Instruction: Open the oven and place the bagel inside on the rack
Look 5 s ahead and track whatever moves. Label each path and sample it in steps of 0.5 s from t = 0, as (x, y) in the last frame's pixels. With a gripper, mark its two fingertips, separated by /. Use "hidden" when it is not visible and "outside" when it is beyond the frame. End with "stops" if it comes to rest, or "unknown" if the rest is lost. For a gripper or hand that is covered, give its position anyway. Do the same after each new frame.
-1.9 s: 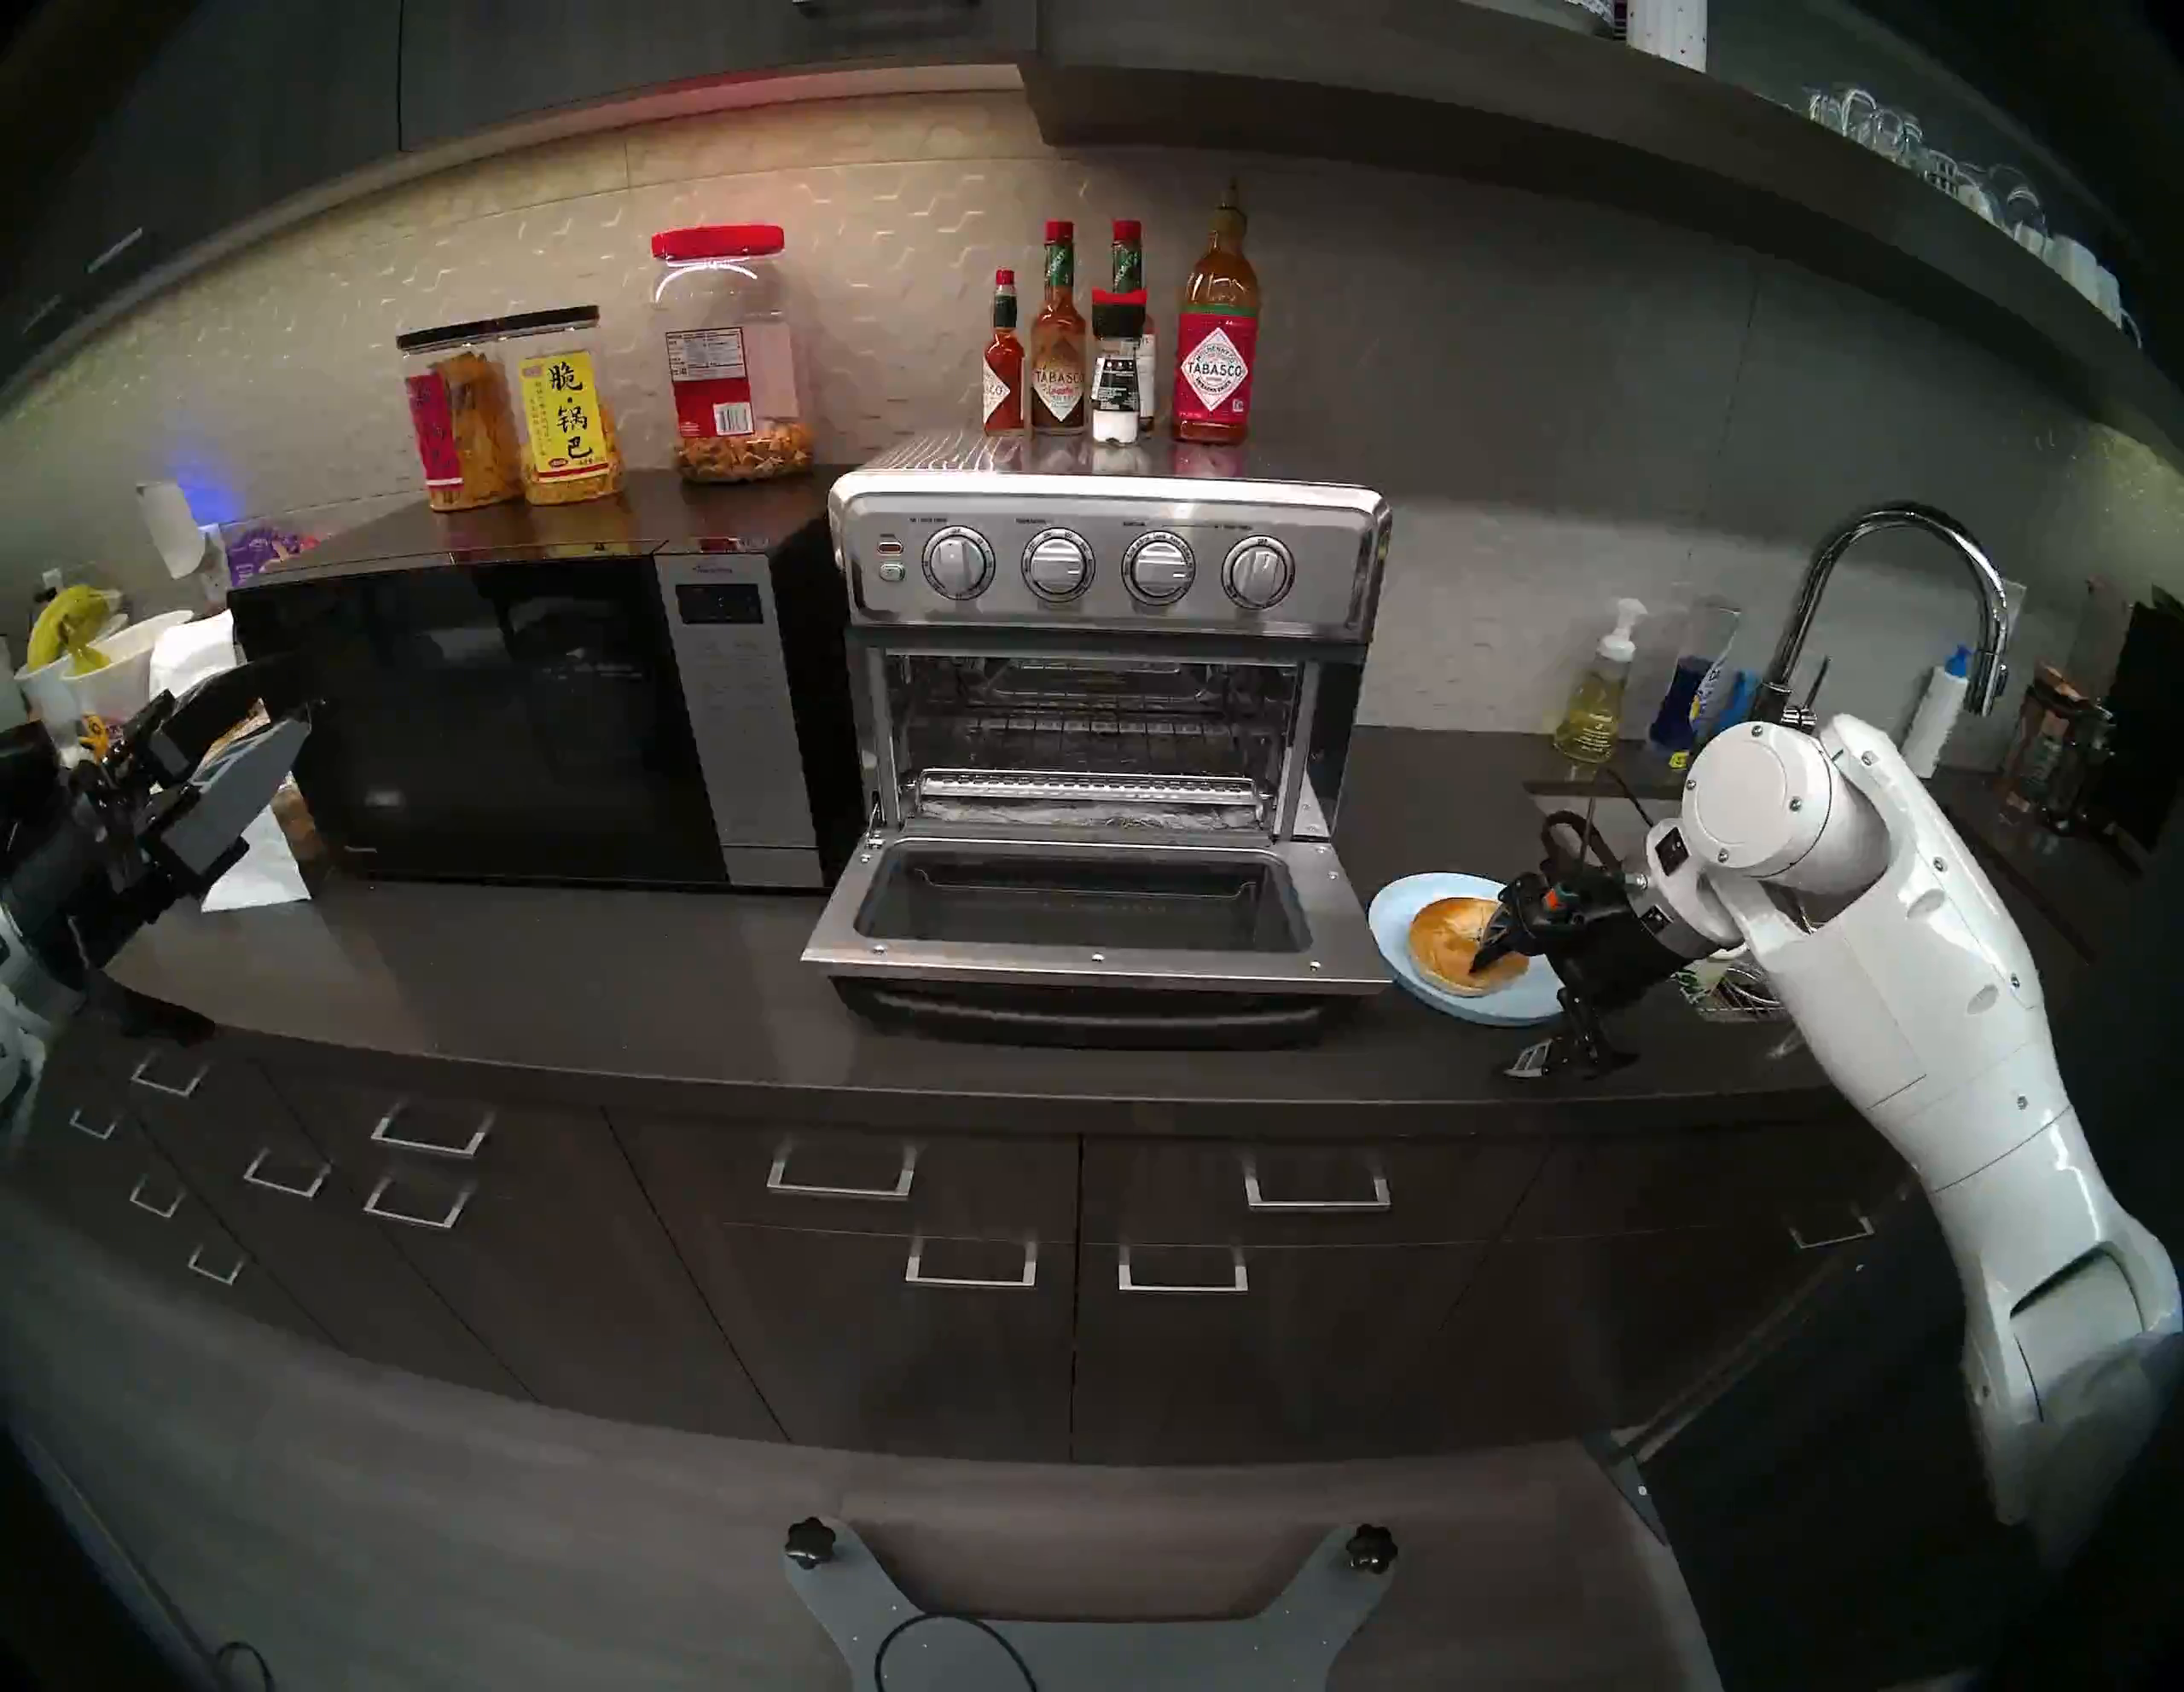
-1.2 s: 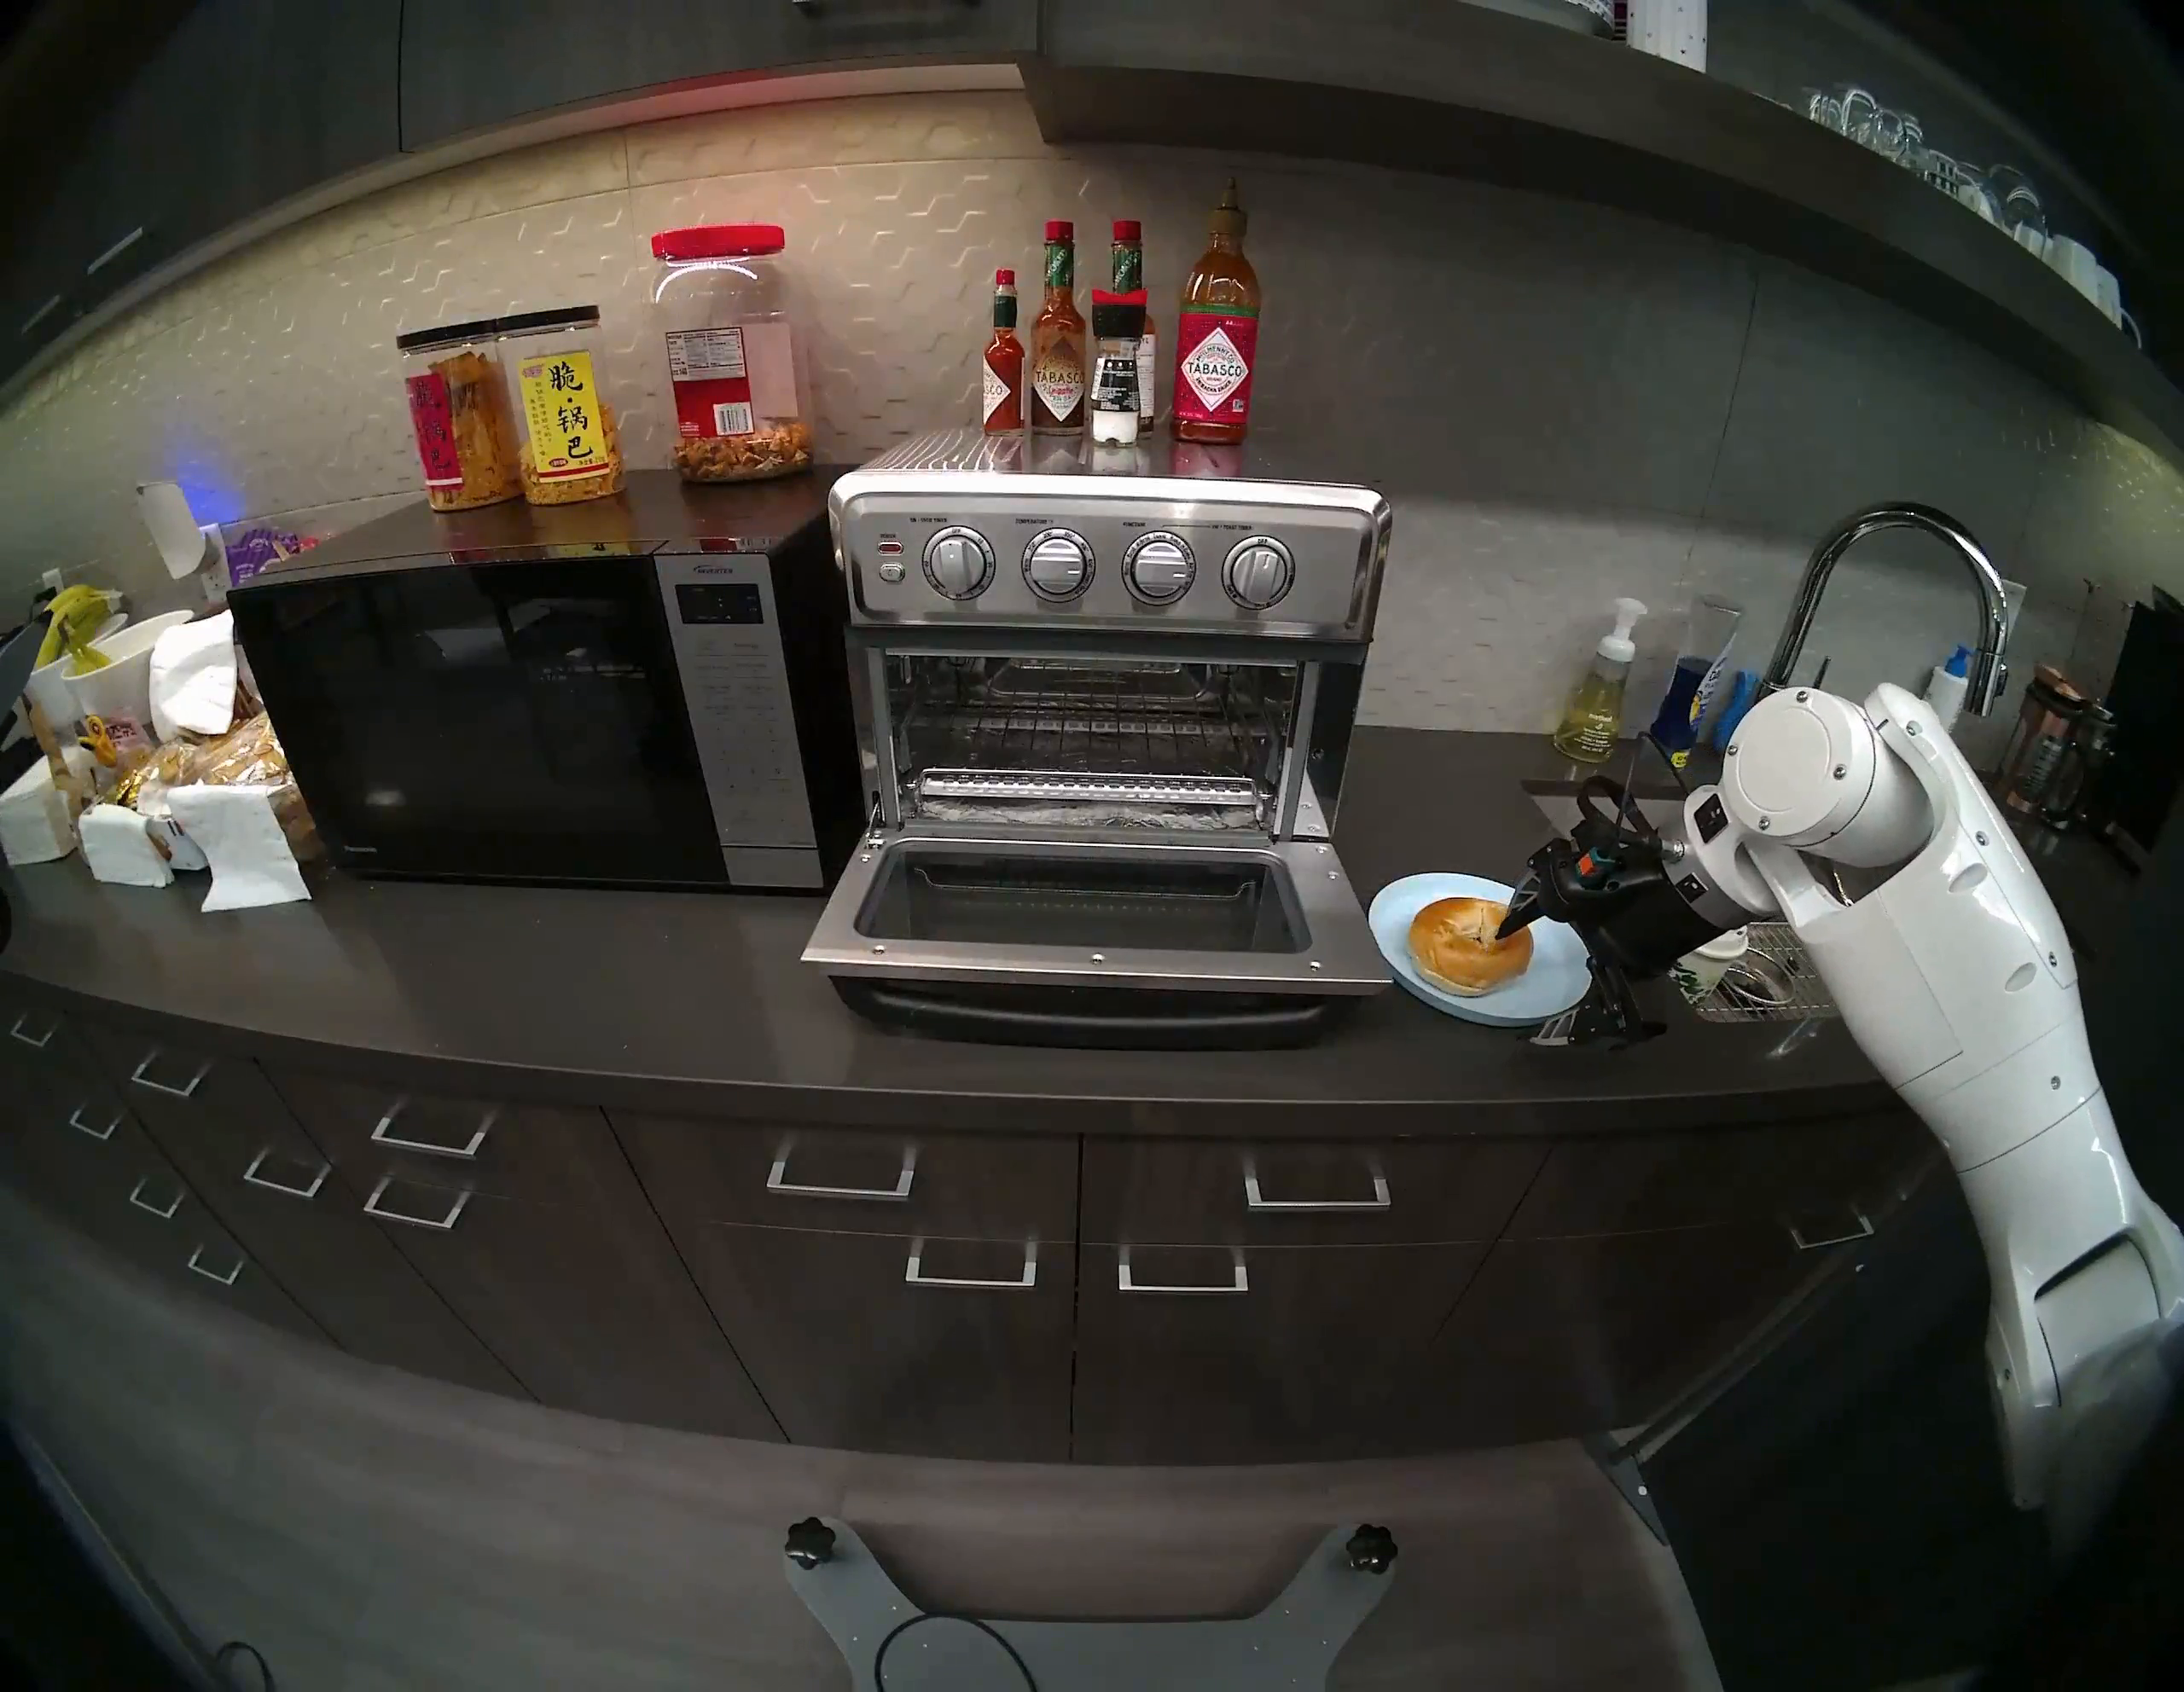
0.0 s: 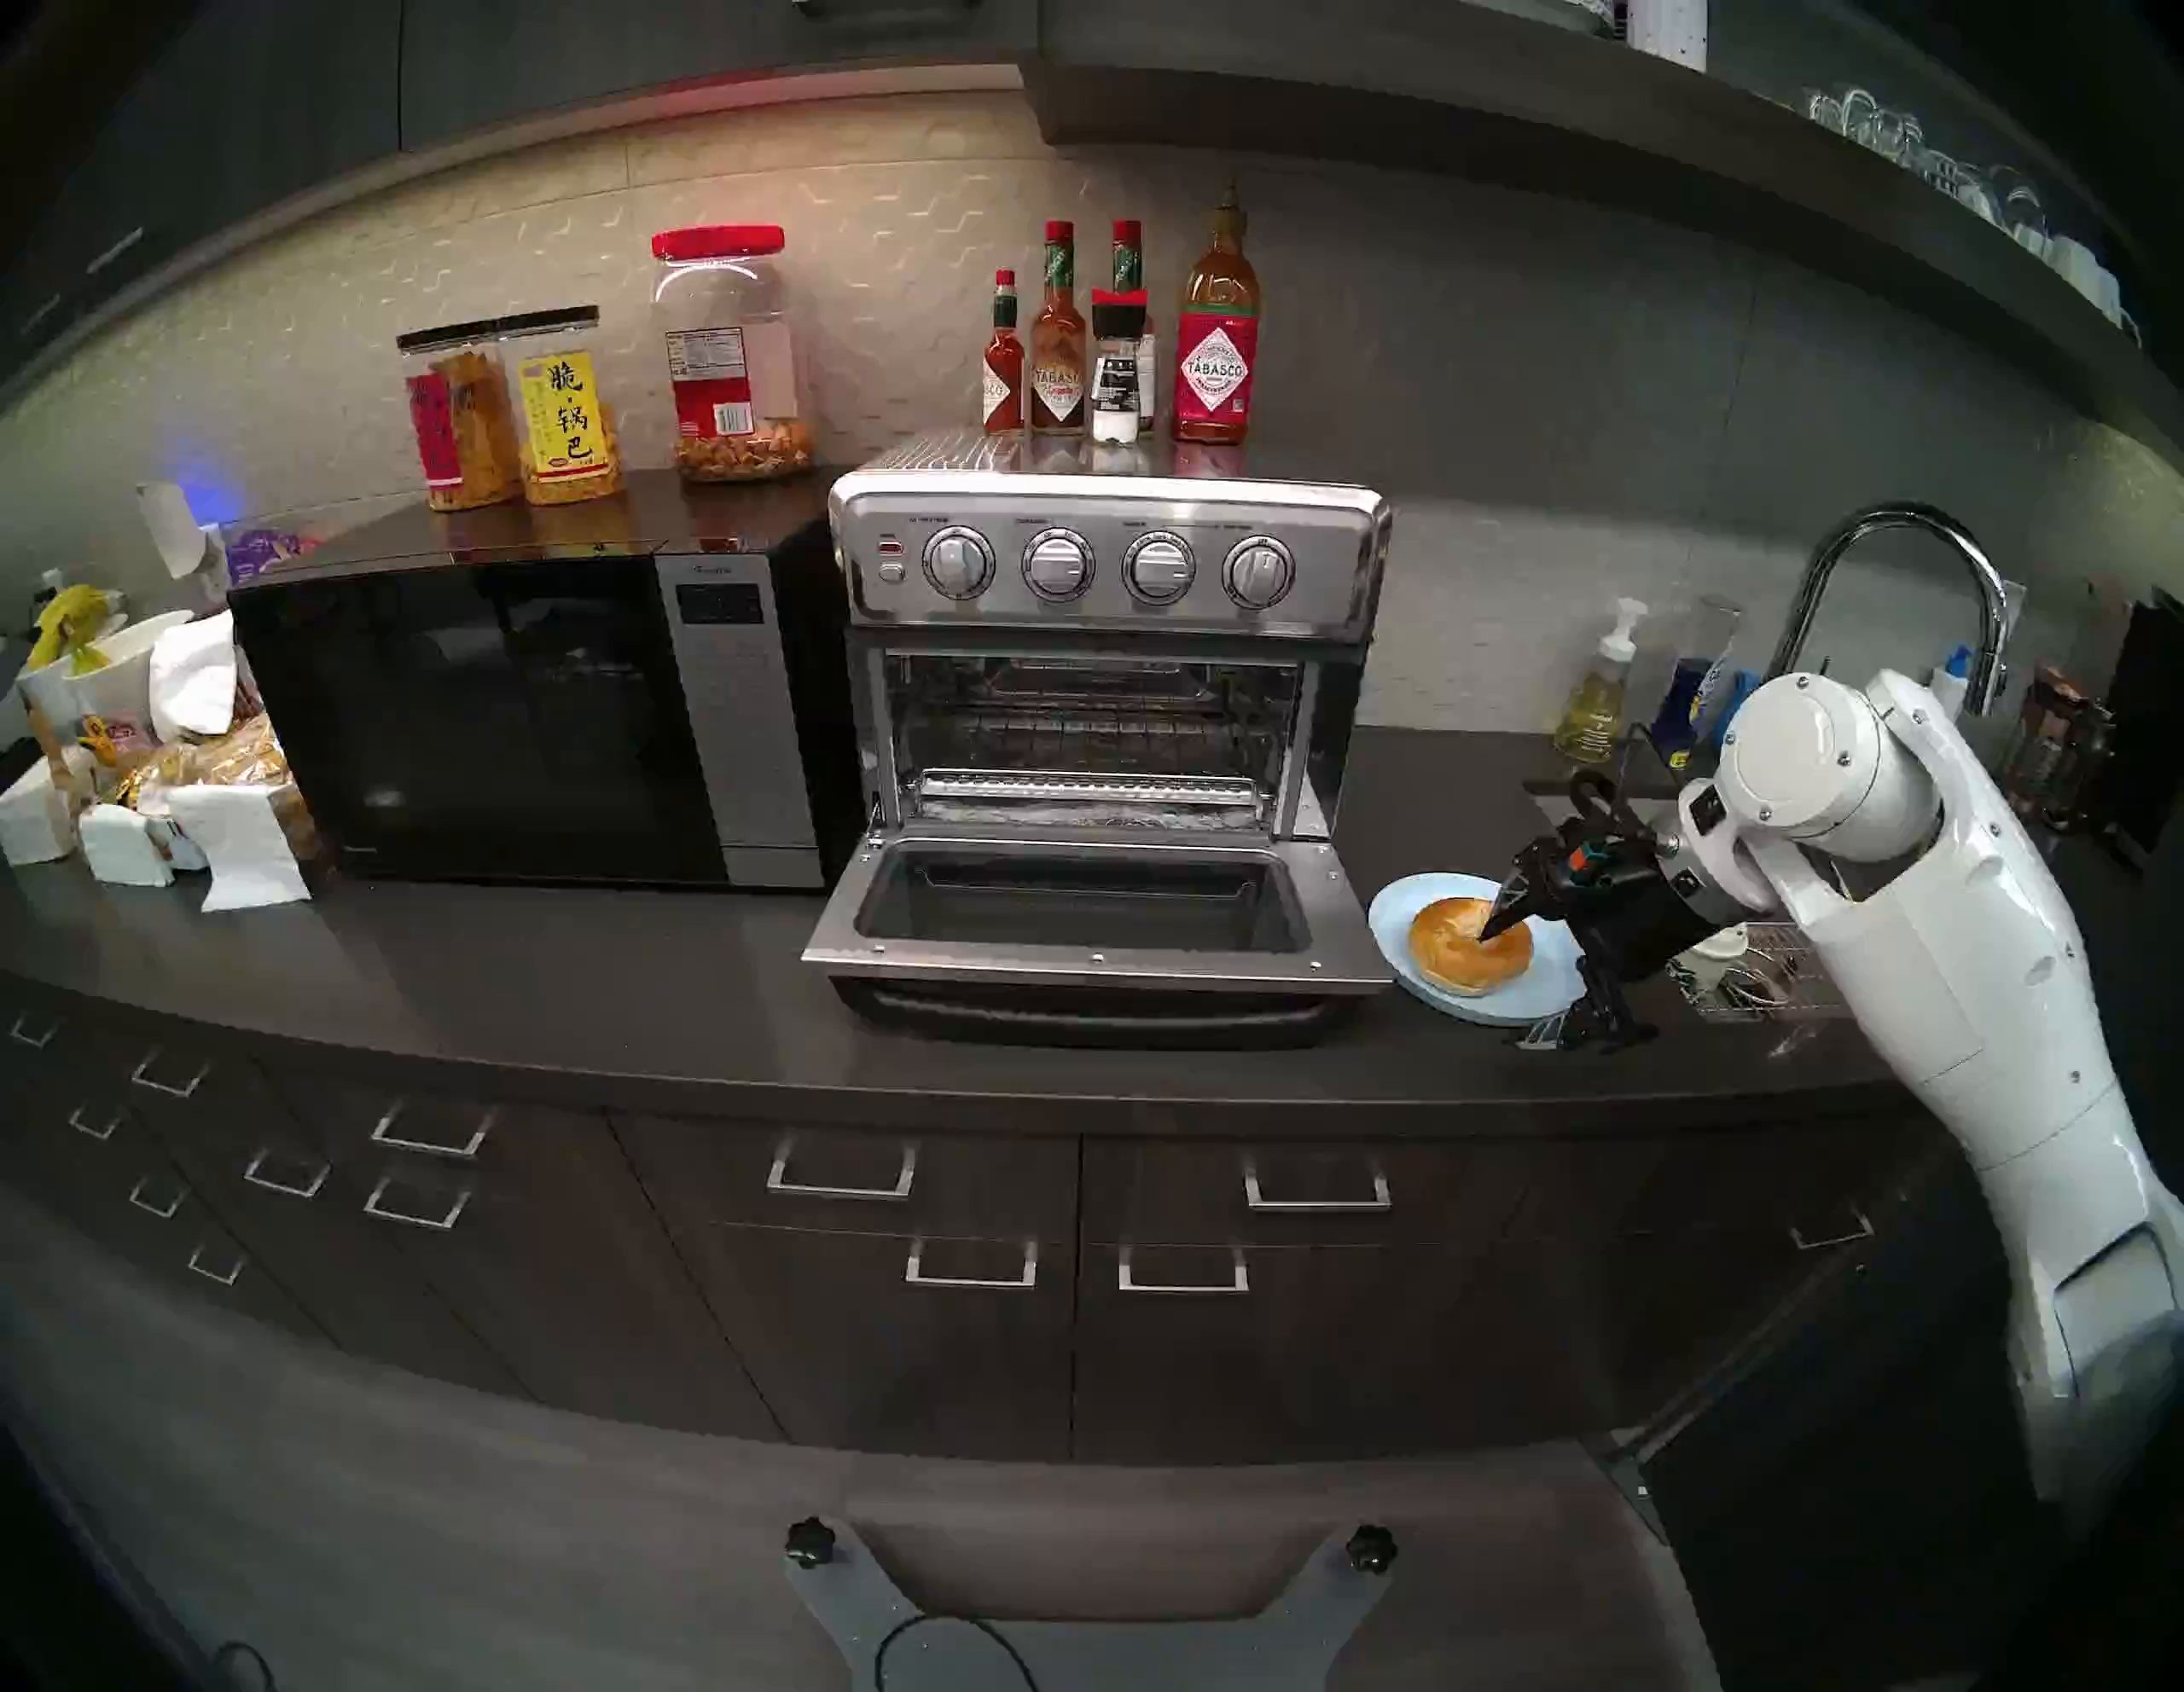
robot's right gripper: (1487, 937)/(1507, 1038) (1492, 929)/(1510, 1028) (1493, 926)/(1506, 1022) (1478, 922)/(1487, 1016) (1470, 923)/(1478, 1017) (1481, 915)/(1485, 1006) (1489, 901)/(1493, 993) (1486, 918)/(1488, 1007) (1484, 917)/(1485, 1005) (1472, 931)/(1475, 1002) (1453, 970)/(1454, 982)

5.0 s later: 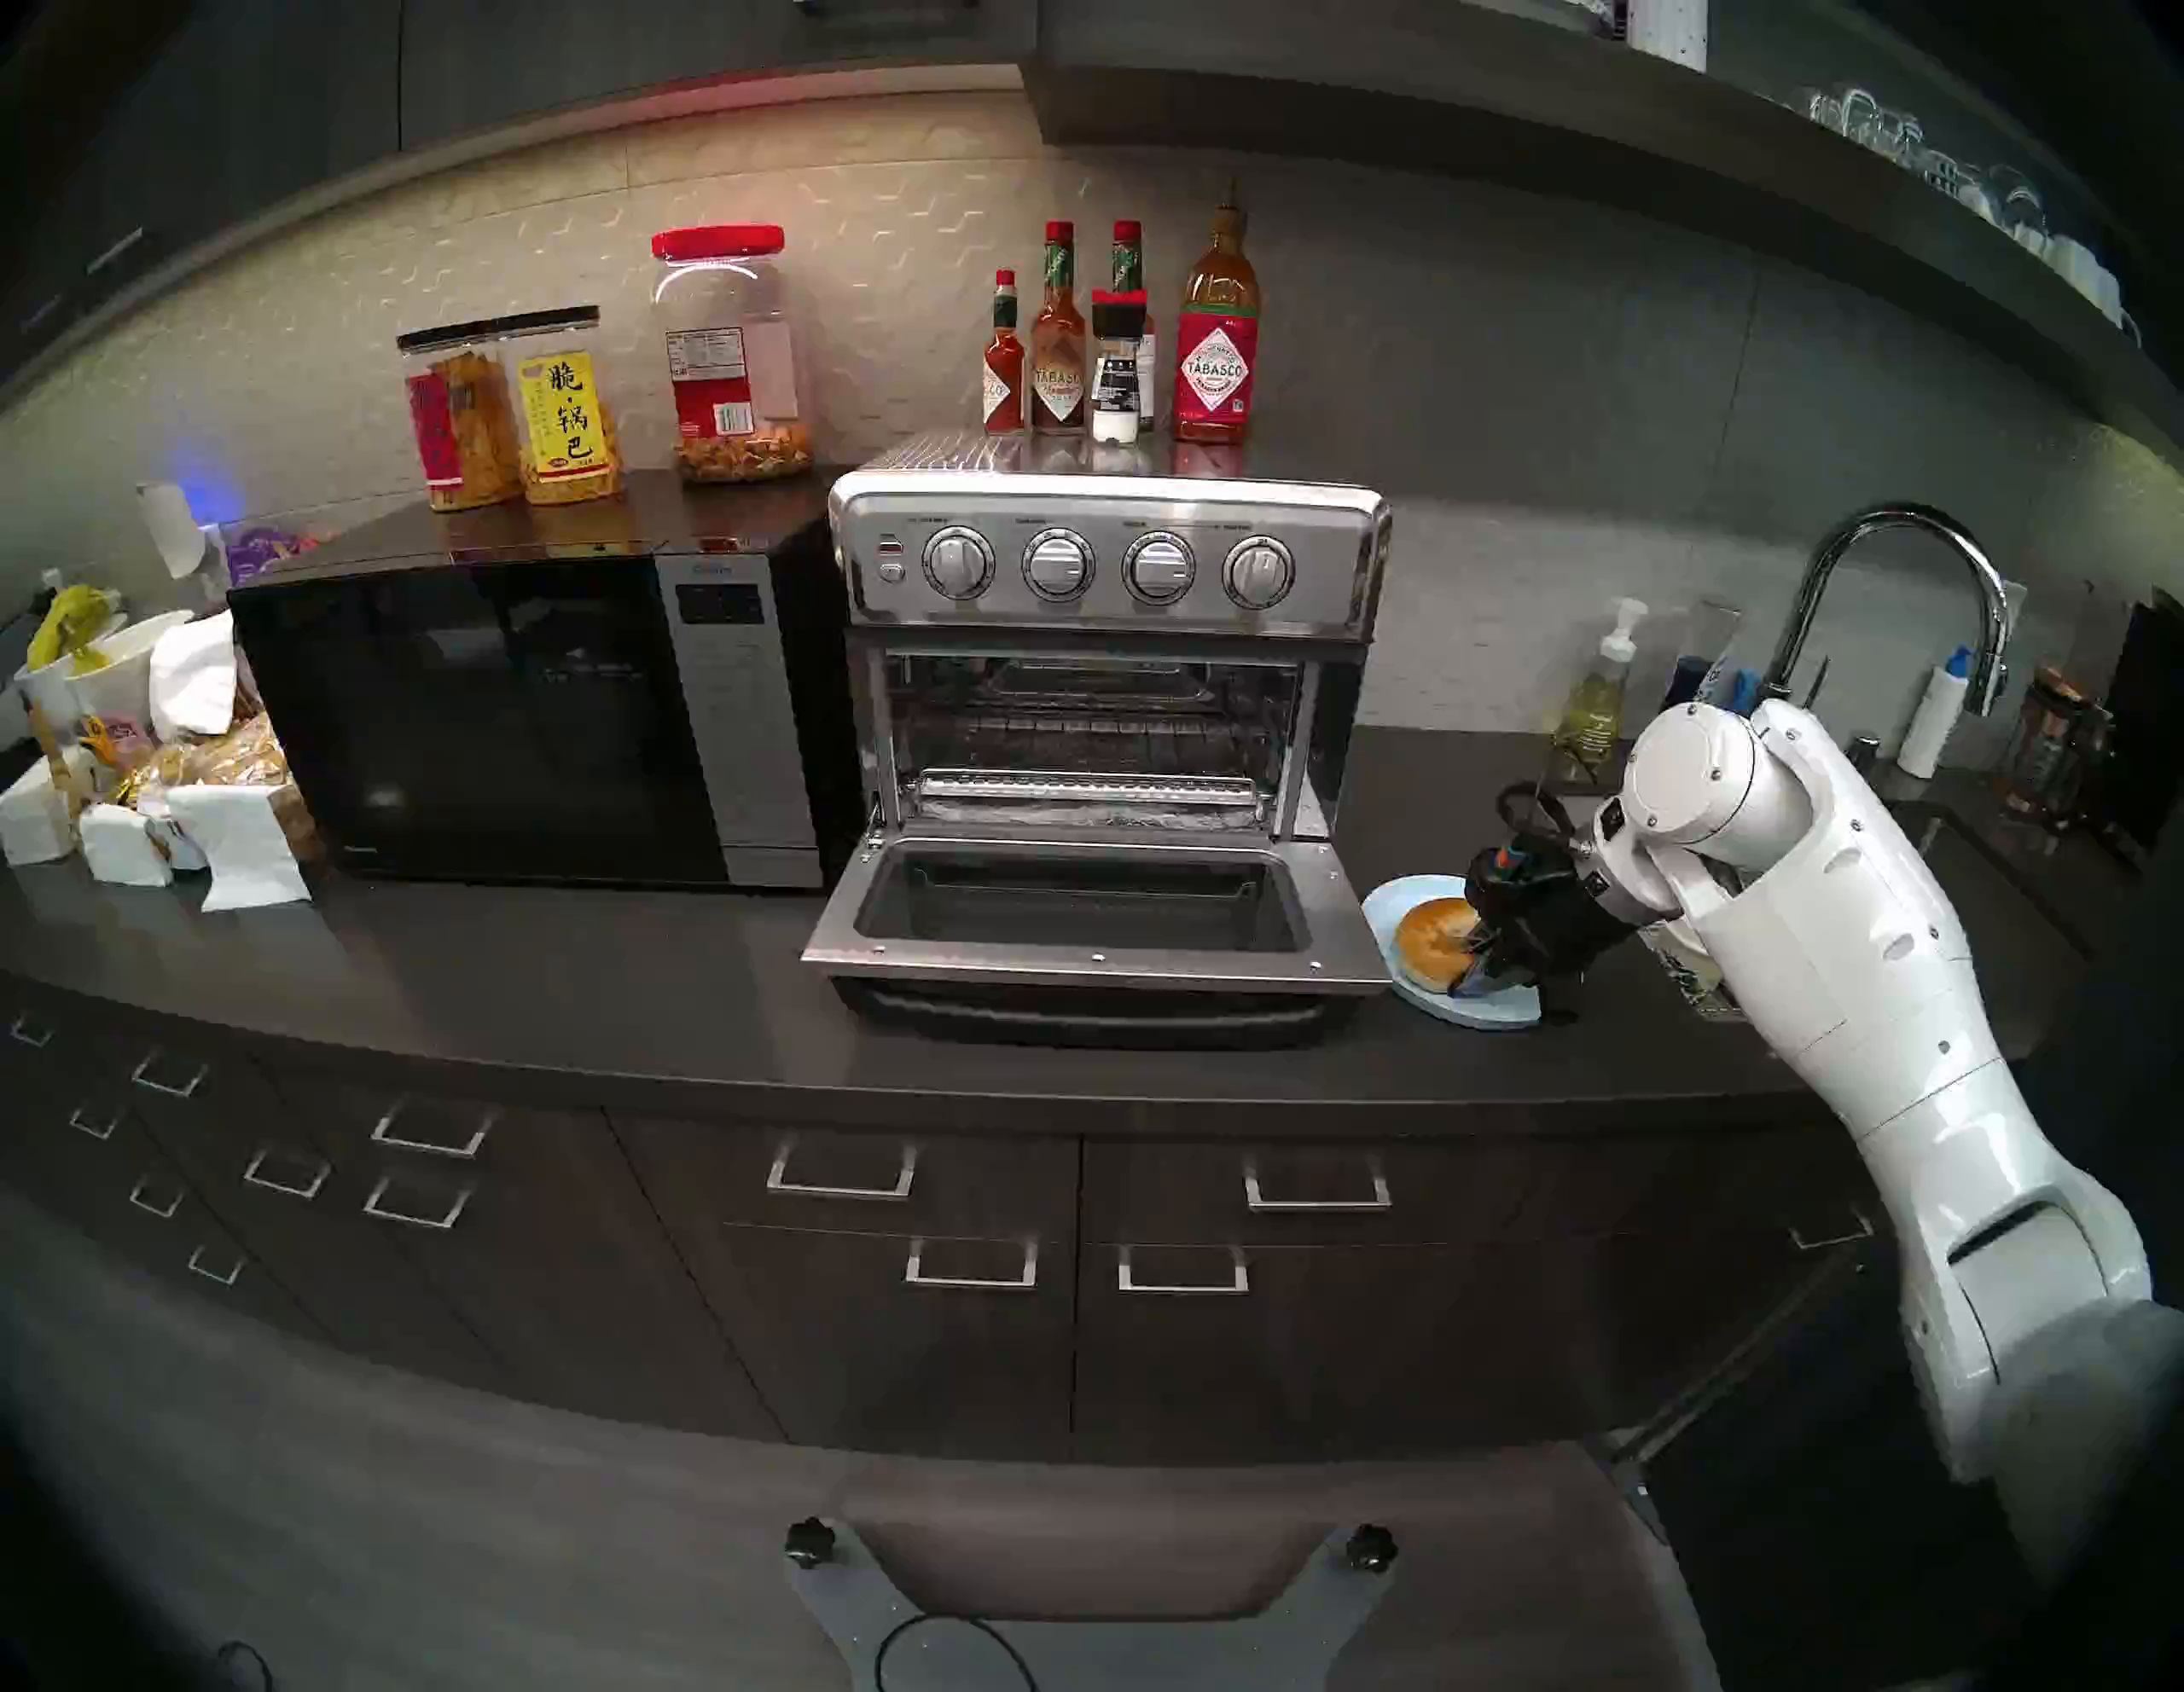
bagel: (1454, 945) (1460, 945) (1478, 928) (1448, 935) (1386, 952) (1315, 967) (1246, 956) (1161, 929) (1099, 897) stops
robot's right gripper: (1453, 970)/(1454, 982) (1471, 975)/(1472, 984) (1488, 959)/(1489, 969) (1453, 978)/(1454, 987) (1397, 987)/(1397, 996) (1302, 1017)/(1302, 1026) (1236, 998)/(1236, 1006) (1143, 976)/(1143, 983) (1097, 943)/(1097, 951) stops

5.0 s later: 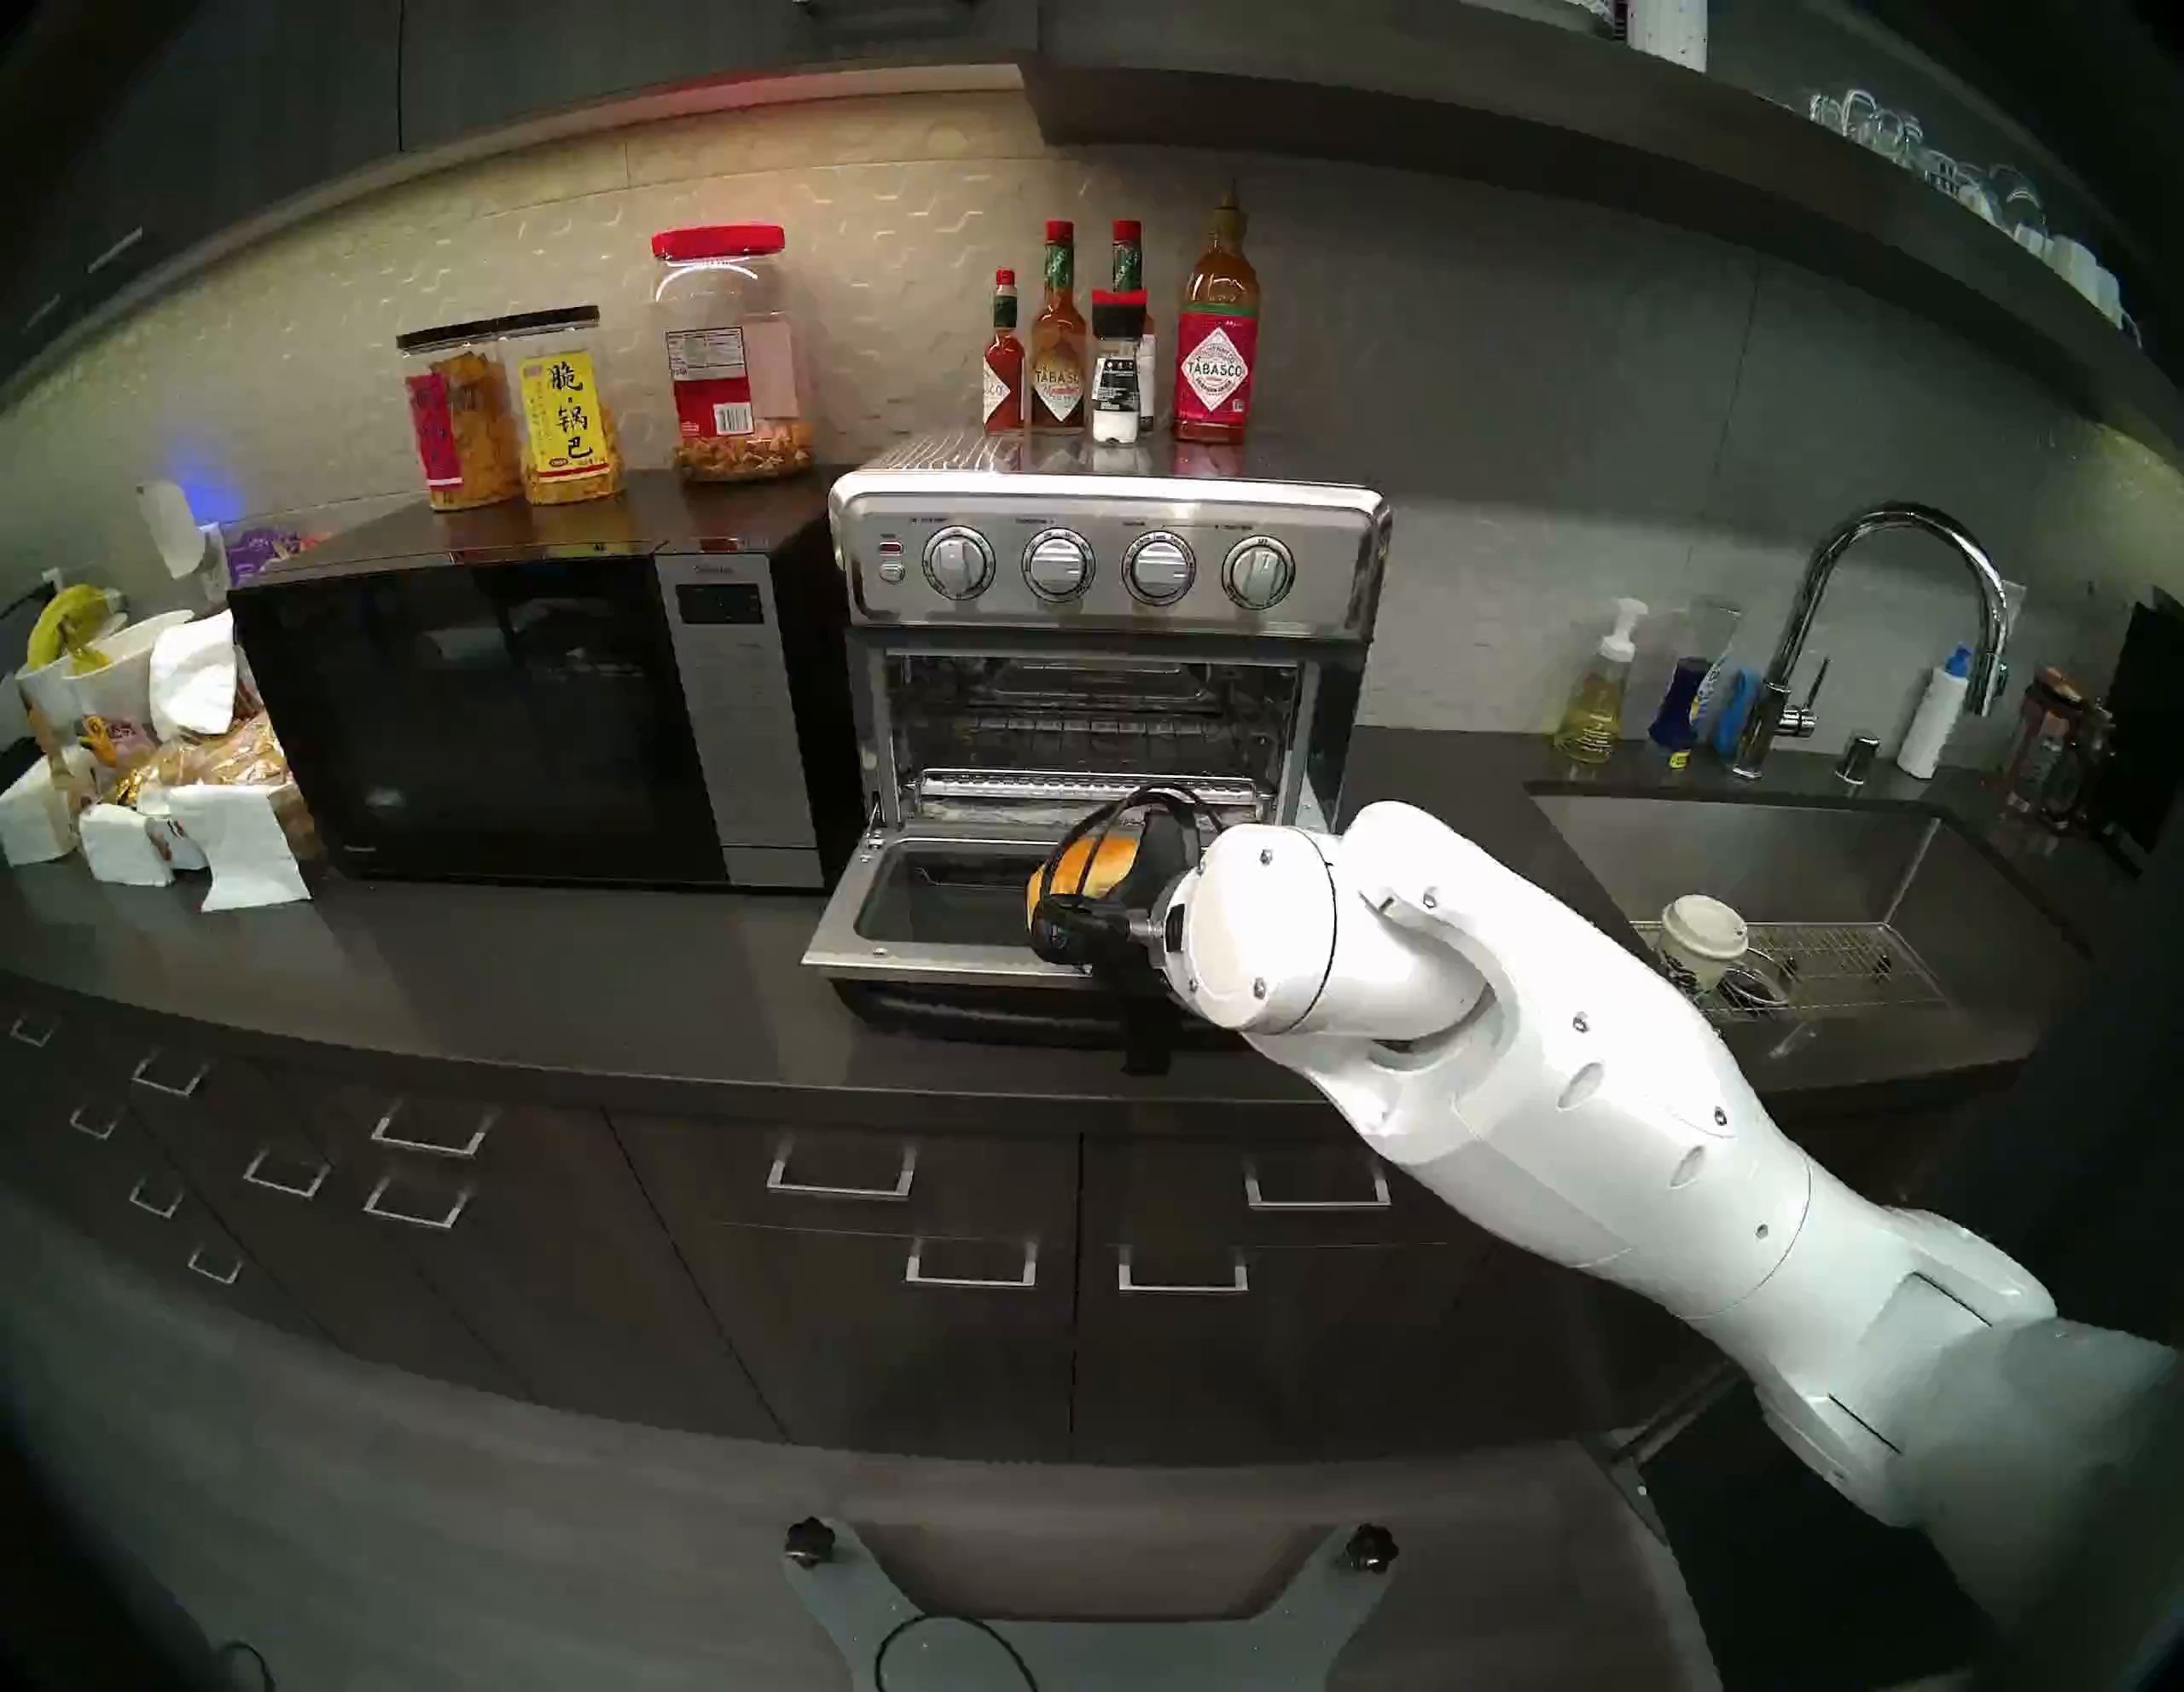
bagel: (1099, 890) (1095, 884) (1086, 864) (1068, 834) (1062, 810) (1064, 789) (1066, 773) (1067, 759) (1068, 746) (1071, 738) (1071, 720)
robot's right gripper: (1092, 938)/(1091, 945) (1084, 928)/(1083, 935) (1076, 908)/(1075, 915) (1061, 880)/(1060, 886) (1050, 854)/(1048, 861) (1052, 833)/(1051, 839) (1060, 816)/(1058, 822) (1059, 799)/(1057, 805) (1059, 786)/(1057, 792) (1064, 781)/(1062, 787) (1059, 760)/(1057, 766)

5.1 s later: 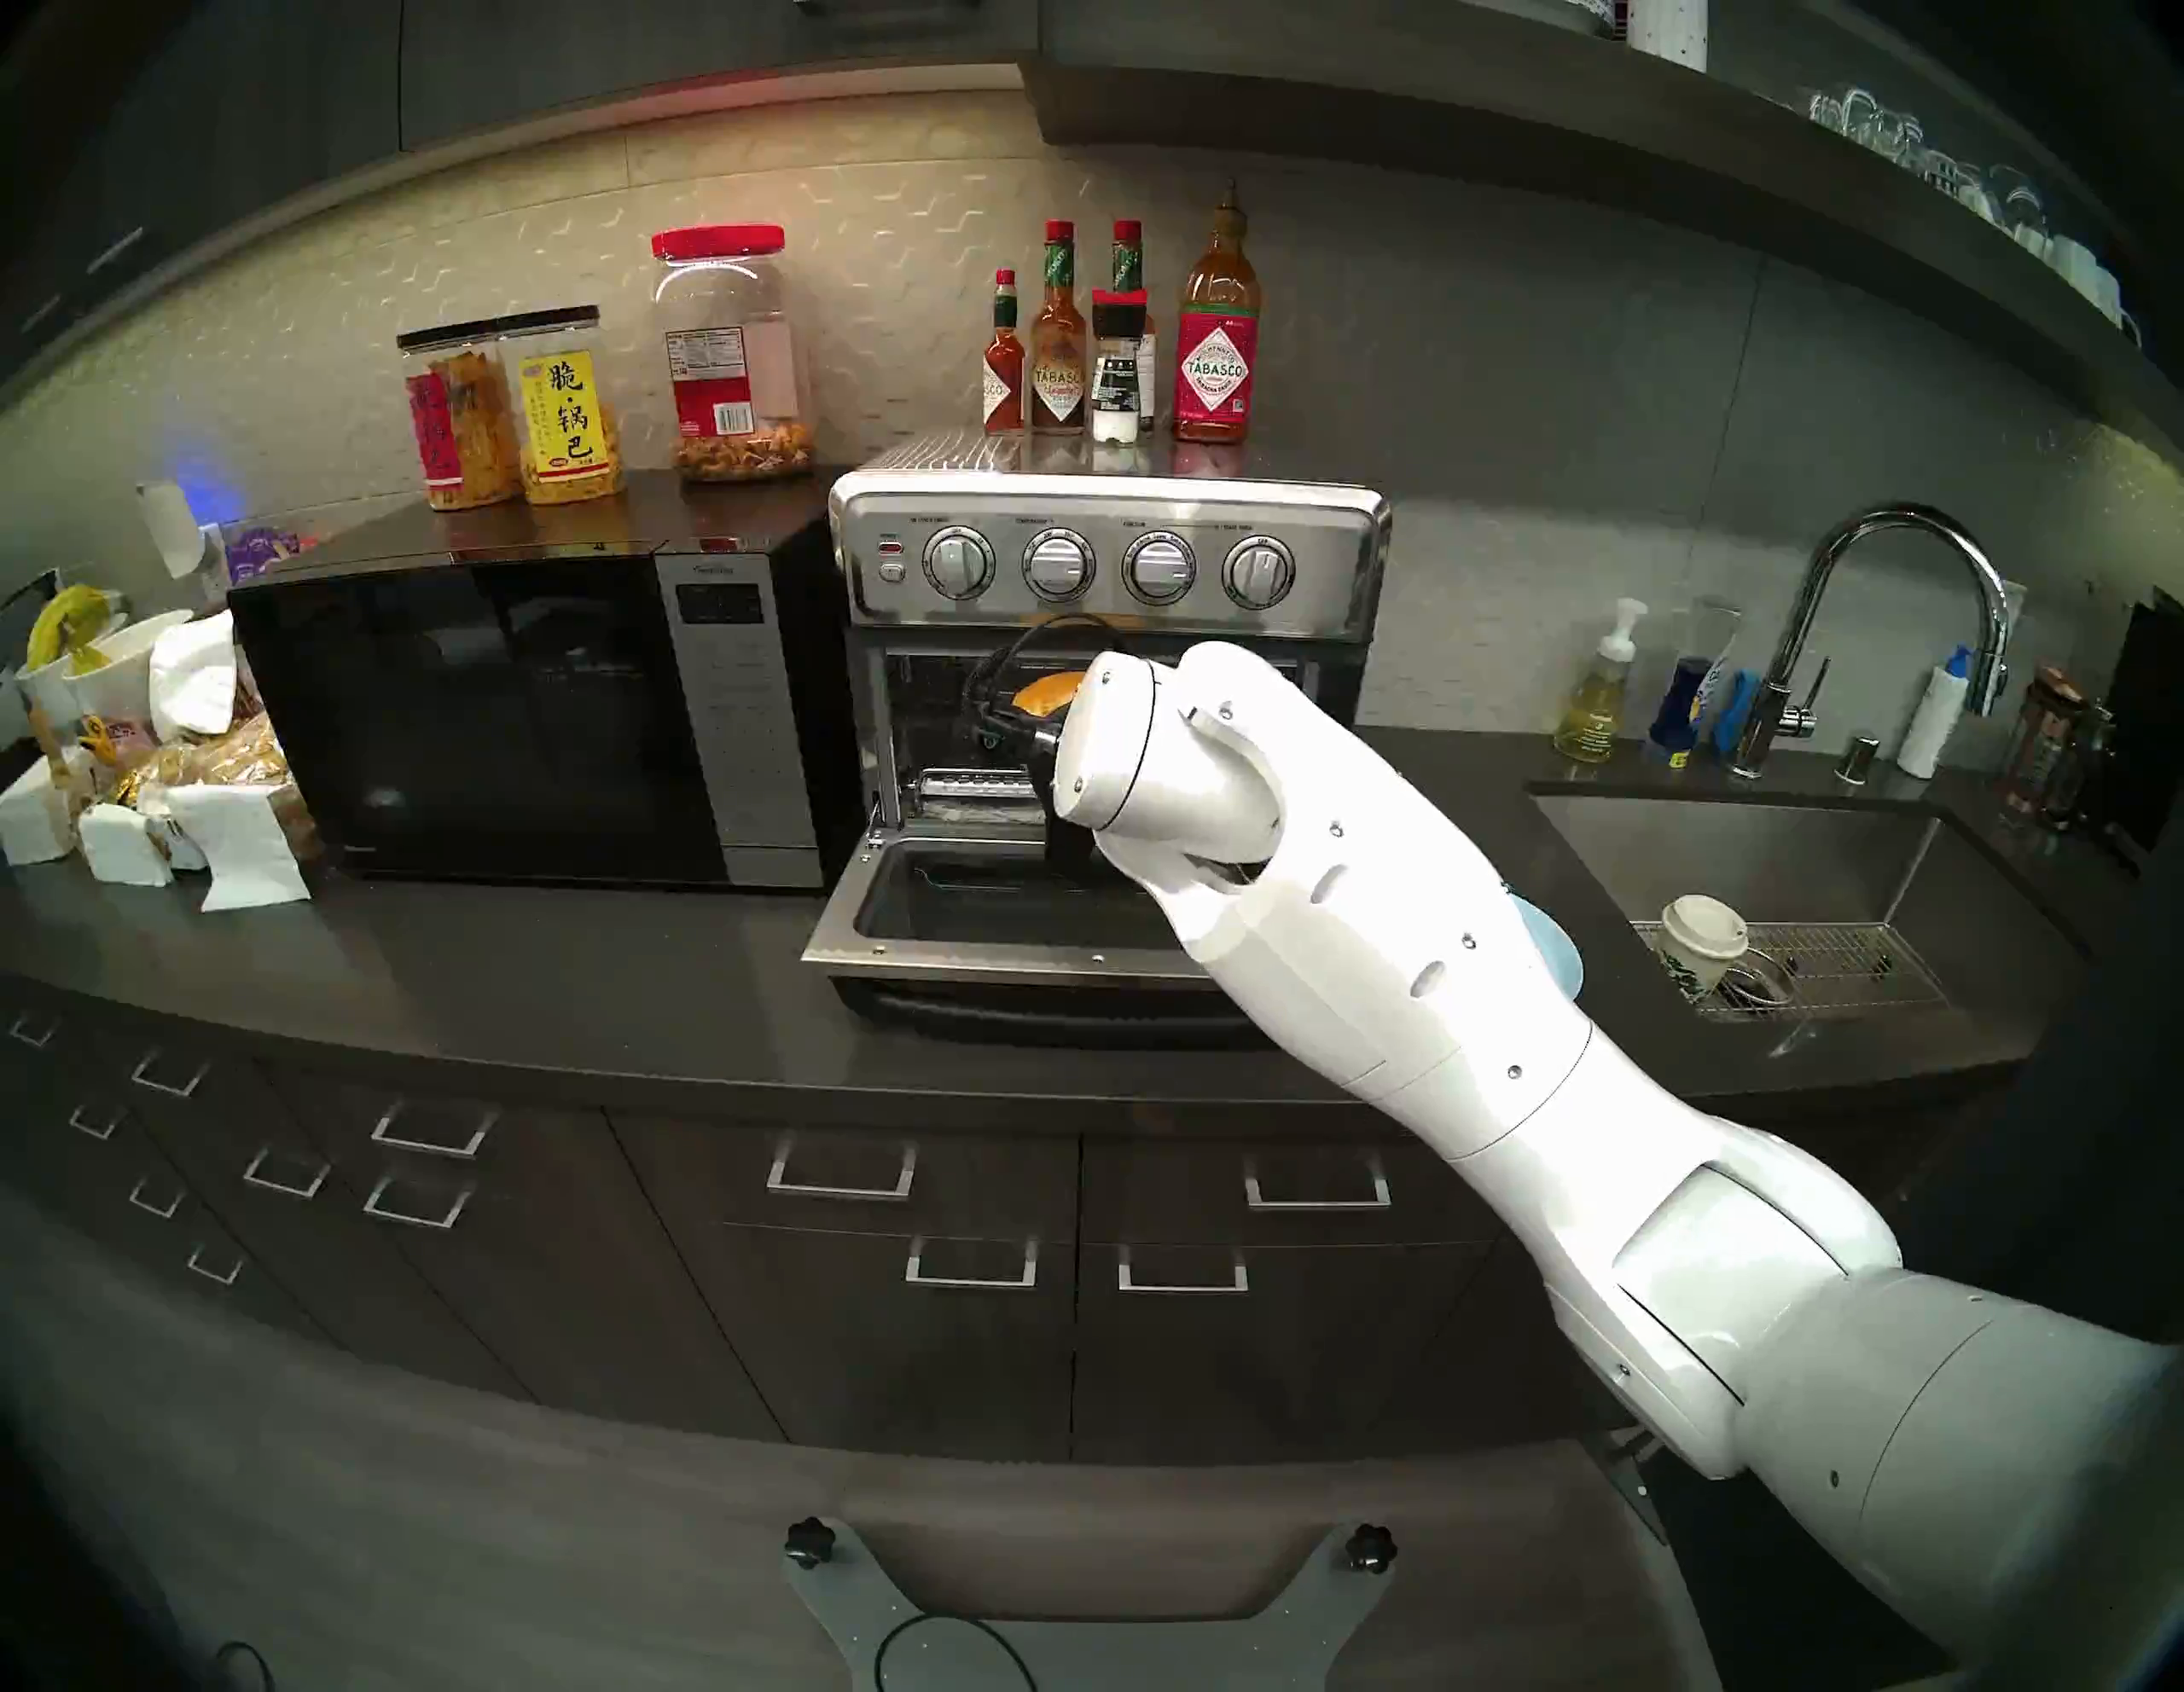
robot's right gripper: (1059, 750)/(1057, 756) (1066, 746)/(1065, 752) (1074, 743)/(1073, 750) (1063, 780)/(1063, 786) (1072, 793)/(1071, 798) (1060, 788)/(1058, 793) (1049, 768)/(1047, 774) (1041, 766)/(1040, 772) (1041, 745)/(1039, 750) stops

